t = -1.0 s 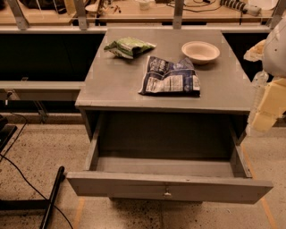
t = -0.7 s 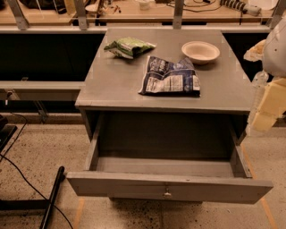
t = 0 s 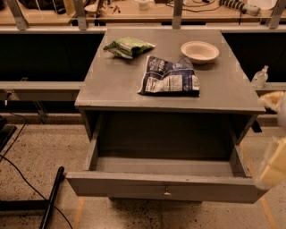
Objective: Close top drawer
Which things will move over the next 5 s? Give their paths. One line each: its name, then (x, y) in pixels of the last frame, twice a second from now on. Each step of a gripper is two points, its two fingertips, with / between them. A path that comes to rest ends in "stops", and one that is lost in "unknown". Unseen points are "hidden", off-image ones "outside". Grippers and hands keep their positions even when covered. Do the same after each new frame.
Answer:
gray top drawer: (167, 157) (167, 157) (167, 157) (167, 157) (167, 157) (167, 157) (167, 156) (167, 154) (167, 153) (167, 150) (166, 146)
robot gripper with yellow fingers: (260, 101)/(259, 185) (246, 158)/(246, 211) (241, 186)/(241, 210) (237, 201)/(237, 206) (228, 219)/(228, 225) (223, 222)/(223, 227) (217, 216)/(217, 221) (211, 206)/(210, 211) (204, 196)/(204, 201) (203, 191)/(203, 196) (198, 179)/(198, 183)

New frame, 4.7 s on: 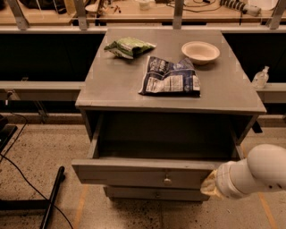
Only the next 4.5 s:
gray top drawer: (167, 149) (166, 145) (166, 142) (165, 139) (165, 138) (165, 137) (165, 136) (164, 135) stops
robot gripper with yellow fingers: (202, 186)/(202, 191) (197, 175)/(196, 180) (192, 166)/(192, 170) (189, 161)/(189, 165) (188, 162)/(187, 166) (186, 163)/(185, 168) (182, 160)/(181, 164) (179, 155)/(178, 159) (181, 153)/(180, 157) (185, 156)/(184, 160)

